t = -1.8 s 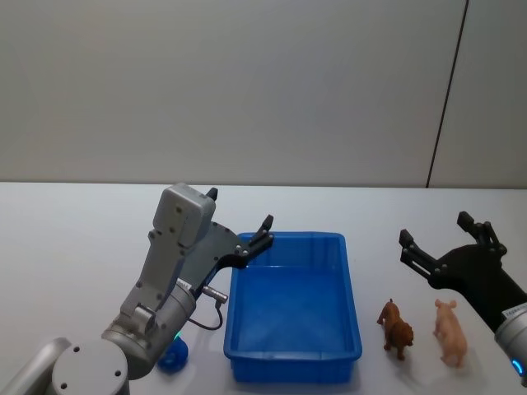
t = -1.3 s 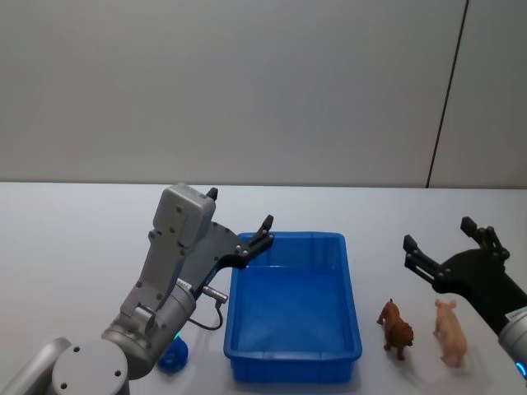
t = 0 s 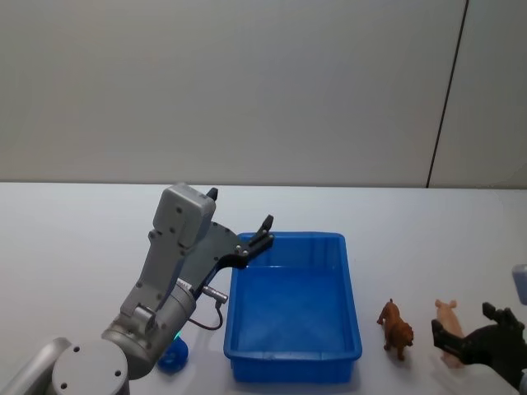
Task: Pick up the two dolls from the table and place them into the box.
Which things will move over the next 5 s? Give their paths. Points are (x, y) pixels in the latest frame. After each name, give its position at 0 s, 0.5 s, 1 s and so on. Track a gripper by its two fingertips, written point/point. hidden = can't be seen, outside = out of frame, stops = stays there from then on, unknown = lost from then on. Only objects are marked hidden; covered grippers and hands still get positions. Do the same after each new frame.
pink toy pig: (450, 332) (450, 332) (455, 330) (455, 307) (431, 267) (361, 255) (322, 315) (319, 325) stops
robot's right gripper: (433, 327)/(481, 310) (431, 340)/(472, 326) (440, 342)/(459, 337) (442, 322)/(459, 317) (417, 283)/(435, 276) (349, 274)/(365, 264) (304, 298)/(329, 281) (305, 299)/(347, 271) (346, 300)/(390, 276) (377, 320)/(421, 297) (376, 340)/(418, 317)

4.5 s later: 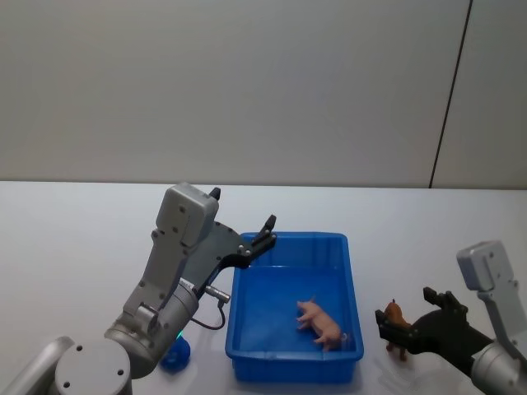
brown toy lion: (396, 329) (396, 329) (393, 327) (379, 316) (355, 298) (330, 279) (274, 332) stops
robot's left gripper: (213, 191)/(266, 216) (213, 191)/(266, 216) (213, 191)/(266, 216) (213, 191)/(266, 216) (213, 191)/(266, 216) (213, 191)/(266, 216) (213, 191)/(266, 216) (213, 191)/(266, 216) (209, 191)/(261, 217) (174, 211)/(226, 239) (149, 251)/(200, 275)
robot's right gripper: (377, 320)/(421, 297) (376, 340)/(418, 317) (376, 345)/(402, 331) (376, 326)/(394, 315) (360, 284)/(379, 272) (322, 277)/(341, 263) (305, 289)/(341, 263) (337, 285)/(379, 256) (370, 291)/(413, 262) (379, 292)/(422, 264) (382, 293)/(425, 264)

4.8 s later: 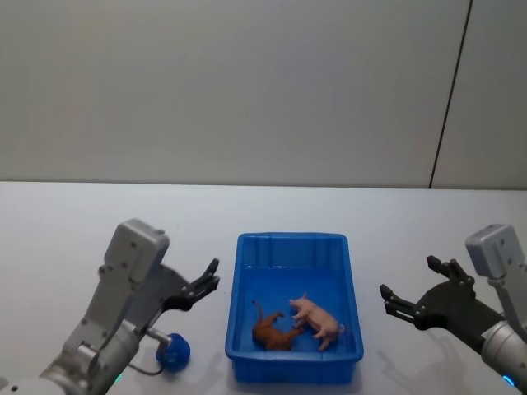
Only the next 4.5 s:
round blue toy: (171, 353) (171, 353) (171, 353) (171, 353) (174, 354) (177, 352) (190, 332) (225, 293) (248, 284) (254, 312)
robot's left gripper: (155, 236)/(207, 262) (142, 272)/(193, 295) (145, 302)/(193, 325) (154, 327)/(200, 352) (163, 337)/(196, 355) (171, 341)/(185, 348) (172, 321)/(182, 327) (209, 276)/(216, 280) (255, 243)/(274, 259) (256, 223)/(295, 255)

